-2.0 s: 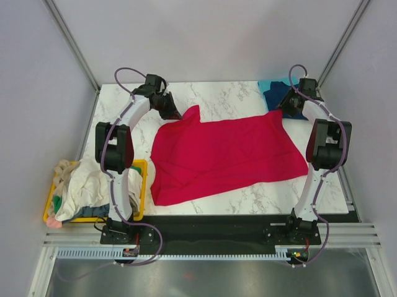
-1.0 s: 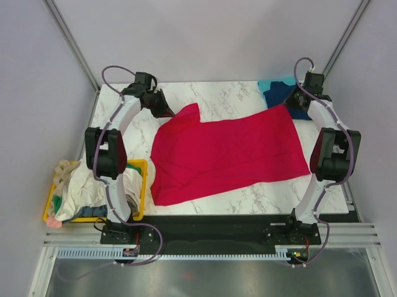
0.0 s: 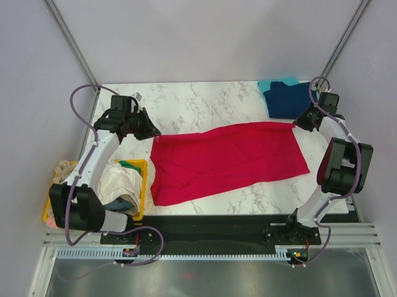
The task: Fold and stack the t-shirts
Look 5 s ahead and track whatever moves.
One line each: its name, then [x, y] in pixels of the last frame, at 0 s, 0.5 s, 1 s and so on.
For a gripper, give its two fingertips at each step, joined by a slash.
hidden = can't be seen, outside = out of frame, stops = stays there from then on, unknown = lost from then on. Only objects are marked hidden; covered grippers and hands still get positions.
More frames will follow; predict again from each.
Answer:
red t-shirt: [223, 160] [225, 166] [225, 167] [225, 168] [225, 168] [224, 163] [213, 164] [210, 168] [209, 166] [219, 143] [218, 140]
robot's left gripper: [160, 133]/[160, 133] [158, 154]/[158, 154] [159, 165]/[159, 165] [155, 178]/[171, 173] [165, 173]/[179, 168] [174, 155]/[187, 149] [199, 105]/[211, 99] [158, 99]/[175, 91] [145, 163]/[164, 158] [144, 164]/[163, 159] [151, 163]/[168, 159]
robot's right gripper: [295, 123]/[295, 123] [298, 134]/[298, 134] [299, 141]/[299, 141] [299, 137]/[308, 148] [261, 132]/[272, 138] [247, 151]/[258, 156] [203, 173]/[216, 177] [194, 131]/[210, 130] [185, 124]/[197, 125] [211, 90]/[220, 97] [203, 86]/[214, 94]

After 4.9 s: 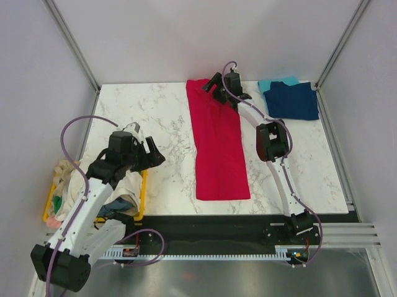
red t-shirt: [218, 140] [218, 139] [218, 139] [218, 139] [217, 140] [213, 144] [213, 144] [213, 142] [212, 127] [213, 123] [213, 121]
robot's left gripper: [148, 163]/[164, 158] [177, 173]/[192, 172] [189, 186]/[205, 187] [192, 190]/[206, 191] [199, 192]/[200, 192] [187, 198]/[191, 198] [187, 200]/[191, 199] [191, 191]/[191, 191] [184, 151]/[184, 151] [190, 128]/[190, 128] [192, 122]/[194, 122]
robot's right gripper: [203, 88]/[213, 96] [225, 96]/[239, 102] [242, 174]/[257, 177] [241, 194]/[249, 195] [244, 196]/[244, 196] [245, 196]/[245, 196] [244, 201]/[244, 201] [239, 193]/[239, 193] [236, 142]/[236, 142] [240, 129]/[240, 129] [234, 119]/[234, 119]

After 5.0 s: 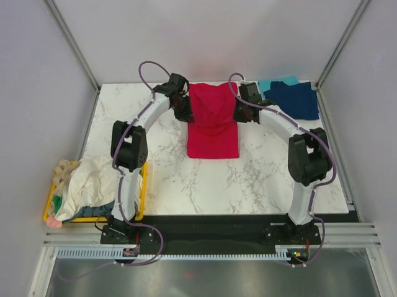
red t-shirt: [213, 121] [213, 121] [213, 121] [213, 121] [213, 121] [213, 122] [213, 124] [213, 124] [213, 126] [213, 131] [212, 141]
robot's left gripper: [192, 122]/[194, 122] [169, 117]/[181, 111] [178, 152]/[187, 148] [185, 156]/[190, 154] [190, 154]/[190, 154] [185, 152]/[185, 151] [176, 162]/[187, 159] [186, 161]/[196, 159] [192, 160]/[193, 160] [197, 161]/[197, 161] [193, 174]/[193, 174]
robot's right gripper: [234, 119]/[234, 119] [239, 103]/[252, 107] [233, 155]/[244, 161] [231, 154]/[240, 158] [235, 158]/[236, 159] [237, 159]/[237, 159] [238, 162]/[238, 162] [238, 162]/[238, 162] [238, 162]/[238, 162] [242, 162]/[242, 162] [248, 168]/[248, 168]

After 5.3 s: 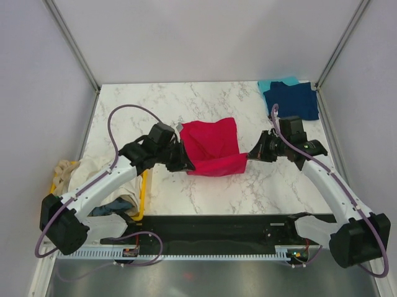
red t-shirt: [212, 147] [211, 144] [210, 141] [210, 142] [210, 142] [208, 143] [224, 133] [258, 110] [277, 96] [285, 92] [288, 93]
robot's left gripper: [193, 168]/[194, 168] [187, 145]/[188, 145] [187, 122]/[193, 117] [174, 125]/[190, 116] [161, 147]/[178, 141] [152, 162]/[171, 158] [149, 164]/[167, 162] stops
robot's right gripper: [247, 157]/[247, 157] [241, 136]/[241, 136] [227, 109]/[239, 114] [232, 126]/[245, 131] [228, 123]/[239, 127] [225, 128]/[227, 129] [236, 121]/[236, 121] [274, 86]/[274, 86] [288, 73]/[288, 73] [298, 71]/[298, 71] [305, 68]/[305, 68]

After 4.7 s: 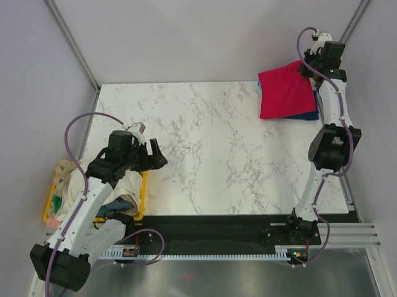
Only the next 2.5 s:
robot's left gripper: [149, 163]/[166, 161] [148, 163]/[166, 161] [148, 163]/[165, 160] [146, 161]/[164, 159] [148, 123]/[163, 120] [149, 108]/[155, 100]
robot's right gripper: [301, 69]/[301, 69] [305, 77]/[305, 77] [314, 75]/[330, 84] [305, 68]/[320, 80] [236, 129]/[252, 133] [235, 160]/[251, 162]

